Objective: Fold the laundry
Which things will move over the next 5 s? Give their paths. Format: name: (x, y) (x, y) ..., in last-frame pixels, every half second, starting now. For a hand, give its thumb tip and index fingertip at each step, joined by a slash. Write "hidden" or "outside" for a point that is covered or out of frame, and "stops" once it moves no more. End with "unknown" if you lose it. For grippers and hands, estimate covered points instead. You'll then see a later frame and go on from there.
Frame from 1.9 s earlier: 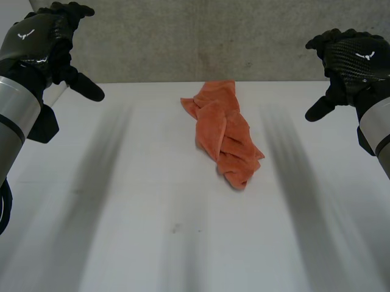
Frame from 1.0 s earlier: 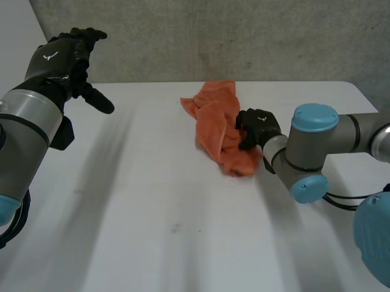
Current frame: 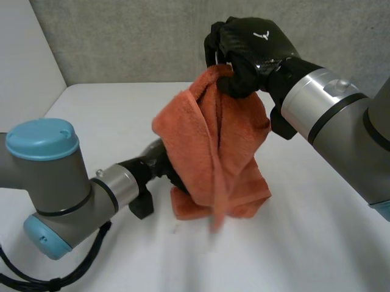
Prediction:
orange towel: (213, 148) (204, 155) (174, 186) (166, 191) (172, 124) (174, 97) (192, 158) (204, 198) stops
left hand: (189, 192)/(186, 161) (160, 152)/(160, 128) (150, 173)/(155, 145) (125, 223)/(132, 168) (103, 124)/(106, 94) (82, 76)/(86, 54) (111, 139)/(117, 118) (134, 177)/(140, 151) (132, 172)/(136, 146) (131, 173)/(135, 151) (132, 174)/(135, 153)
right hand: (221, 85)/(211, 67) (261, 102)/(252, 82) (270, 150)/(263, 110) (220, 202)/(214, 165) (239, 80)/(236, 59) (271, 27)/(272, 11) (276, 91)/(275, 79) (285, 142)/(277, 109) (300, 196)/(281, 146) (297, 238)/(276, 193) (296, 236)/(279, 196)

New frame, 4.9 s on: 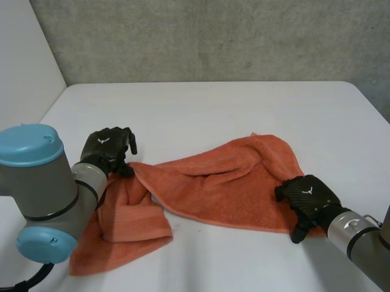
orange towel: (204, 198) (204, 196) (201, 193) (197, 188) (210, 181) (204, 130) (197, 78) (193, 47) (195, 98) (198, 149) (202, 157)
left hand: (132, 174)/(135, 153) (132, 175)/(135, 155) (131, 178)/(134, 157) (132, 195)/(138, 156) (115, 186)/(116, 172) (91, 136)/(91, 118) (67, 85)/(67, 64) (49, 57)/(50, 32) (57, 119)/(64, 84) (64, 181)/(79, 137) (59, 180)/(72, 147)
right hand: (296, 239)/(278, 198) (297, 225)/(281, 189) (299, 195)/(288, 178) (328, 156)/(325, 143) (354, 156)/(352, 143) (356, 114)/(353, 96) (358, 71)/(355, 50) (357, 49)/(353, 26) (343, 111)/(338, 92) (328, 173)/(322, 159) (341, 187)/(330, 173)

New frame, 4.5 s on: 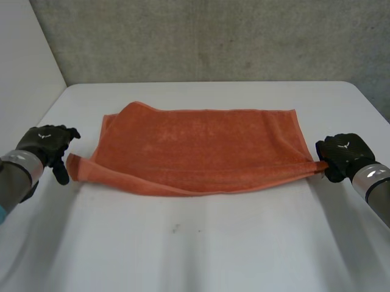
orange towel: (198, 149) (202, 157) (206, 165) (210, 173) (210, 164) (210, 156) (210, 156) (209, 156) (209, 156) (264, 164) (234, 164)
left hand: (64, 181)/(79, 137) (59, 180)/(72, 147) (55, 178)/(65, 158) (50, 177)/(58, 169) (71, 155)/(78, 143) (88, 139)/(94, 122) (89, 148)/(93, 117) (89, 157)/(91, 111) (90, 166)/(91, 111) (91, 169)/(93, 115) (92, 171)/(94, 116)
right hand: (328, 173)/(322, 159) (341, 187)/(330, 173) (354, 201)/(339, 186) (367, 214)/(347, 200) (346, 179)/(331, 163) (329, 153)/(319, 135) (330, 164)/(321, 142) (331, 176)/(323, 149) (334, 176)/(329, 159) outside (186, 179)/(165, 161)

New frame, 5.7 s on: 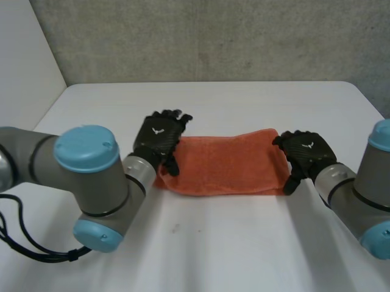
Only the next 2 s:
orange towel: (223, 164) (223, 164) (231, 164) (209, 168) (210, 170)
left hand: (175, 173)/(191, 118) (173, 180)/(186, 127) (153, 179)/(167, 123) (135, 171)/(146, 115) (172, 184)/(182, 132)
right hand: (287, 191)/(275, 143) (282, 186)/(278, 160) (286, 157)/(284, 132) (202, 181)/(178, 139) (224, 180)/(213, 137)

